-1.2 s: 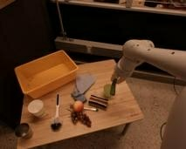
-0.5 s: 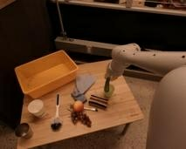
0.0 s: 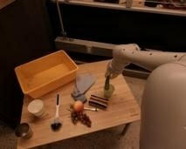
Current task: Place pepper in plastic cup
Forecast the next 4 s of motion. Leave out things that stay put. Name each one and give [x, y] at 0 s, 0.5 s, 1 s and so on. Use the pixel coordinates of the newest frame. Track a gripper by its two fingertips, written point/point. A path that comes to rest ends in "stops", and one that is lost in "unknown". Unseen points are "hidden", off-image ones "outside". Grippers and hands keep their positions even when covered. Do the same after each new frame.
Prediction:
green pepper: [107, 82] [108, 82] [108, 81] [108, 81] [111, 84] [109, 84] stops
robot's right gripper: [107, 75]/[109, 76] [107, 75]/[109, 75] [105, 74]/[112, 76] [101, 72]/[118, 78] stops

